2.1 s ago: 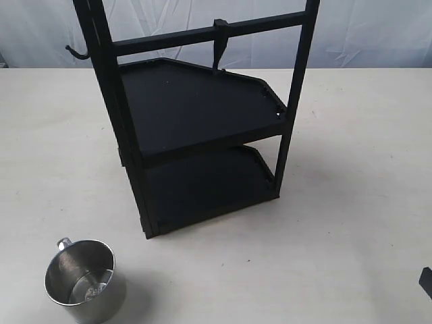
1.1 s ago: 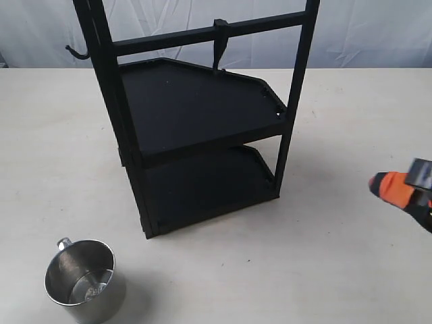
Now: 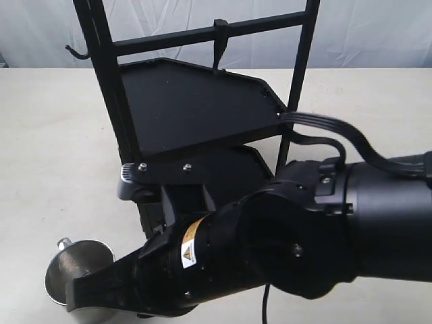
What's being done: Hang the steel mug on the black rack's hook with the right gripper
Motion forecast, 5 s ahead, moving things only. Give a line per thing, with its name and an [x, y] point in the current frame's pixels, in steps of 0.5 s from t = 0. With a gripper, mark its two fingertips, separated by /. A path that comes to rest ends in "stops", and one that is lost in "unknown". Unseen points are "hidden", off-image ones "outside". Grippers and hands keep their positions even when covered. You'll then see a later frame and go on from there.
steel mug: [85, 281] [85, 281] [85, 281] [84, 281] [81, 281] [75, 285] [71, 289] [89, 290] [129, 284] [162, 277] [171, 266]
robot's right gripper: [128, 293]/[128, 293] [94, 295]/[138, 296] [94, 269]/[134, 276] [82, 268]/[121, 275] [88, 274]/[118, 279] [90, 279]/[125, 286] [105, 281]/[108, 282] [111, 295]/[114, 295] [165, 283]/[168, 284] [200, 277]/[202, 278] [207, 271]/[210, 272]

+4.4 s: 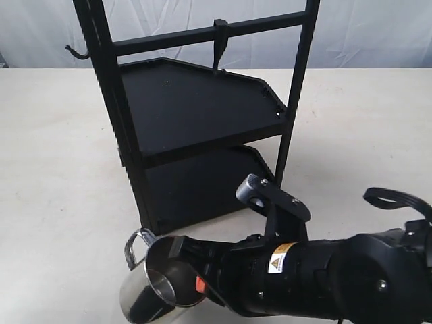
steel mug: [161, 279] [165, 271] [194, 246] [217, 225] [226, 214] [231, 188] [229, 155] [229, 128] [210, 140] [225, 111] [227, 110]
robot's right gripper: [199, 280]/[201, 282] [205, 272]/[208, 274] [236, 254]/[238, 256] [254, 233]/[256, 235] [265, 227]/[267, 229] [272, 204]/[273, 206] [270, 177]/[271, 180] [277, 166]/[278, 168] [249, 157]/[251, 159] [262, 131]/[264, 134] [264, 129]/[266, 132]

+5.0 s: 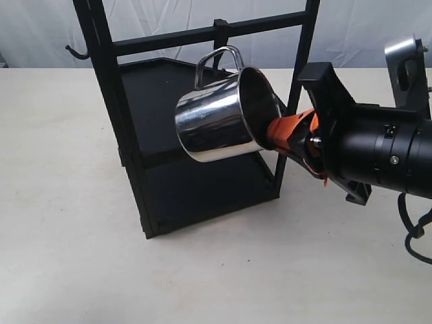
steel mug: [227, 110] [231, 125] [234, 132] [235, 132] [236, 132] [236, 132] [236, 132] [239, 126] [242, 120] stops
robot's right gripper: [264, 129]/[266, 132] [267, 143]/[269, 145] [270, 154]/[272, 157] [274, 153]/[275, 155] [275, 152]/[276, 154] [275, 152]/[277, 154] [275, 152]/[277, 154] [276, 146]/[284, 158] [279, 143]/[288, 158] [298, 122]/[307, 140] [328, 113]/[328, 113]

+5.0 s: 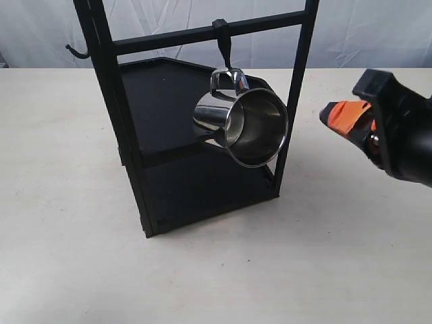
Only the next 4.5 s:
robot's right gripper: [328, 113]/[328, 113] [325, 127]/[325, 127] [326, 126]/[326, 126] outside outside outside outside stops

